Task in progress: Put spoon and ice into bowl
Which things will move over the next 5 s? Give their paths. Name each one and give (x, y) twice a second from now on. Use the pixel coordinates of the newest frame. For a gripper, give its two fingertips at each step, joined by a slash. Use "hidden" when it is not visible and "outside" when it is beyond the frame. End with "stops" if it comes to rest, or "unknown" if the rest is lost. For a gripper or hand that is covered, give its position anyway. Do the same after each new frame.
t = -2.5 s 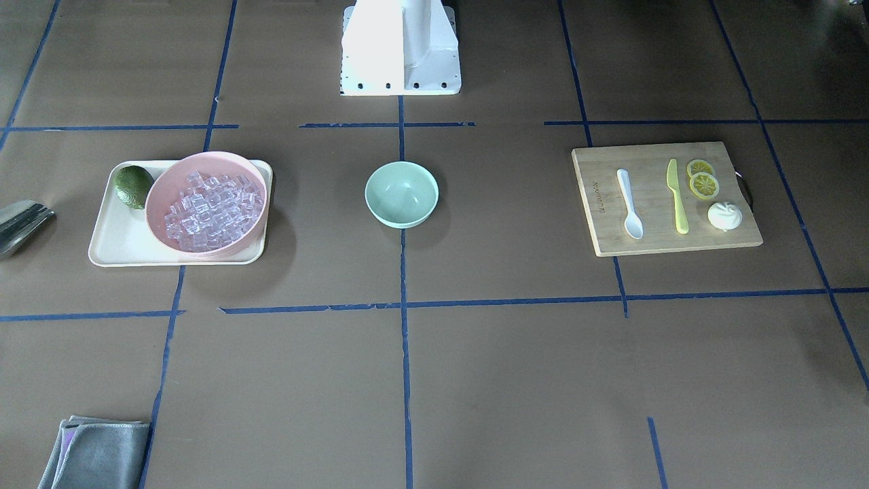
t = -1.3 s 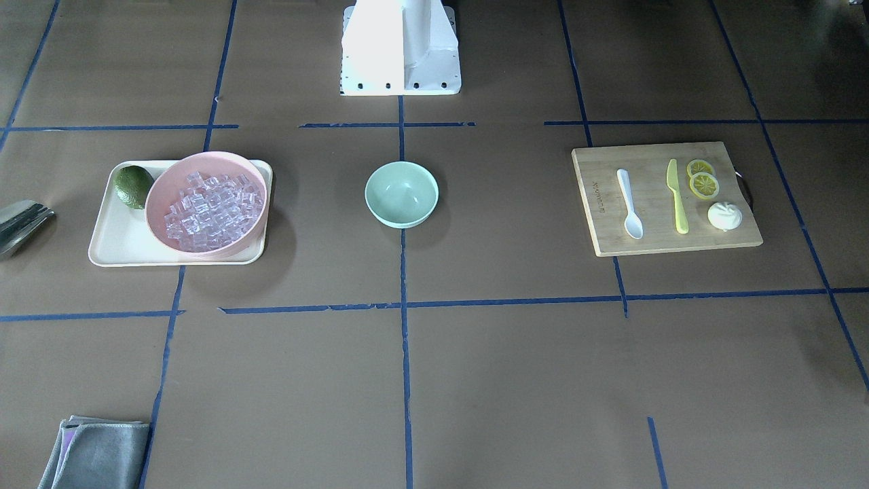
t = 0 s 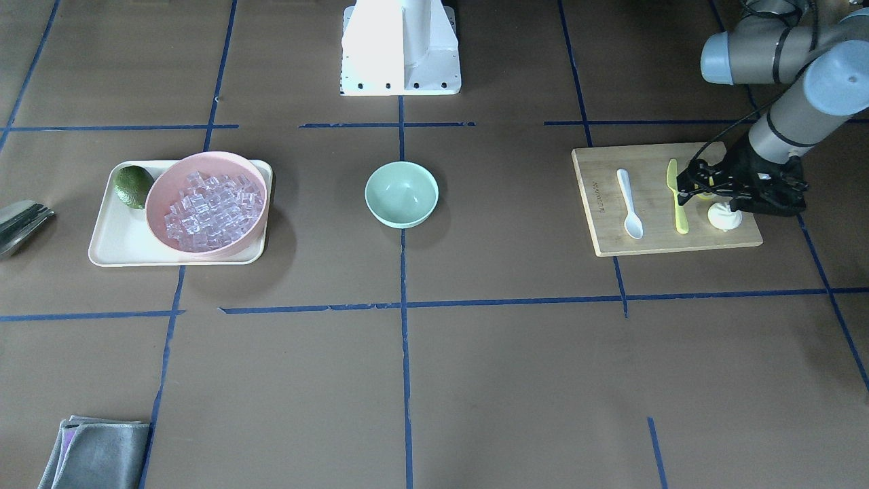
white plastic spoon: (630, 206) (630, 206) (630, 206) (631, 207) (619, 205) (585, 197) (550, 188) (498, 182) (443, 176) (407, 178) (405, 187)
robot's left gripper: (718, 210)/(670, 206) (670, 206)/(624, 202) (660, 206)/(616, 202) (650, 204)/(609, 200) (631, 203)/(619, 202) (623, 199)/(615, 198) (562, 188)/(553, 185) (479, 164)/(471, 159) (428, 167)/(420, 163) (415, 177)/(400, 170) (438, 188)/(394, 169)

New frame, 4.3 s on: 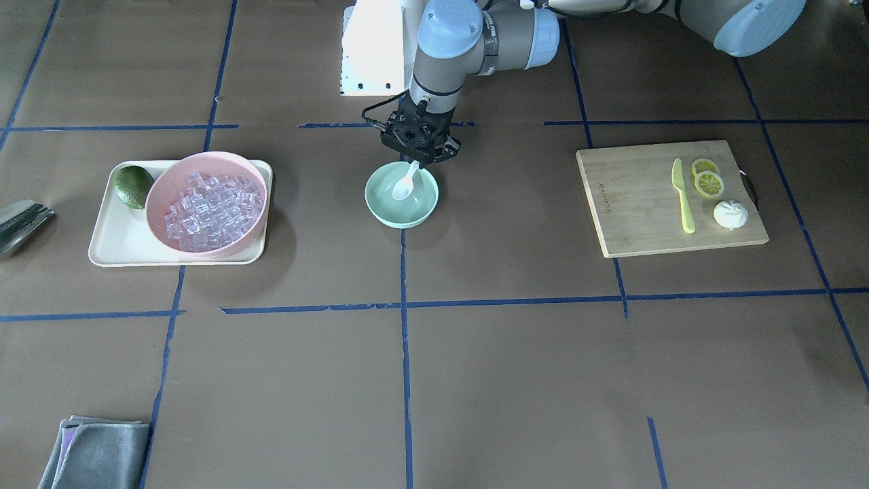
robot's left gripper: (415, 174)/(406, 170) (426, 183)/(392, 168) (475, 197)/(429, 179) (592, 195)/(542, 179) (739, 183)/(687, 174) outside/(829, 148) outside stops
robot's right gripper: outside outside outside outside outside outside outside (30, 200)/outside (176, 211)/(114, 235) (203, 213)/(148, 231) (209, 209)/(161, 226)

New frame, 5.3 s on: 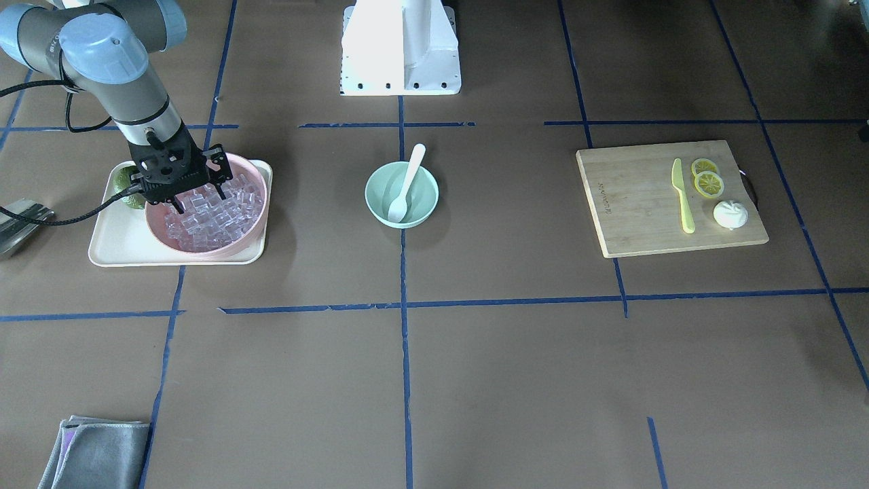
clear ice cube: (198, 201) (198, 201) (223, 194) (251, 186) (281, 180) (328, 184) (375, 189) (404, 192) (395, 193) stops
robot's right gripper: (207, 209)/(166, 223) (196, 212)/(173, 220) (191, 212)/(179, 217) (229, 196)/(216, 198) (323, 189)/(310, 188) (390, 201)/(378, 199) (399, 200)/(387, 197) (420, 199)/(376, 189) (419, 203)/(371, 194) (385, 227)/(332, 219) (258, 245)/(195, 244)

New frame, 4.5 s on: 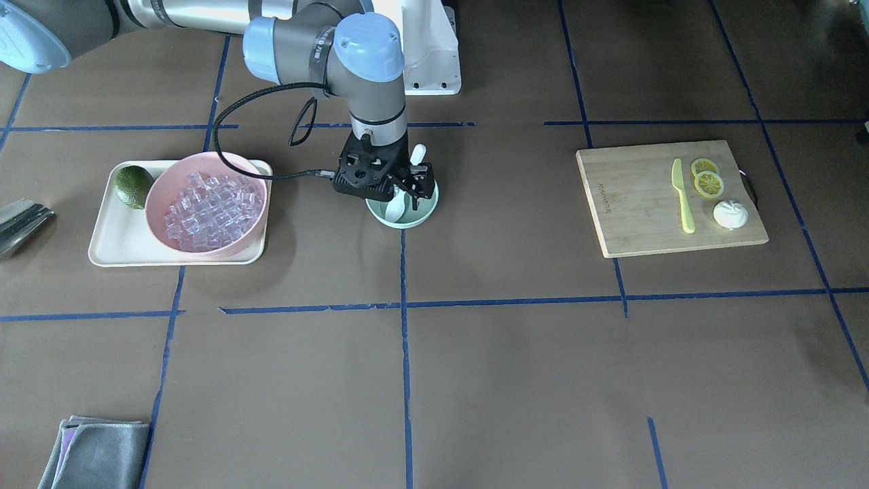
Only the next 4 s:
robot's left gripper: outside/(865, 139) outside/(864, 134) outside stops
robot's right gripper: (393, 225)/(341, 216) (274, 244)/(213, 242) (106, 249)/(29, 257) outside outside outside stops

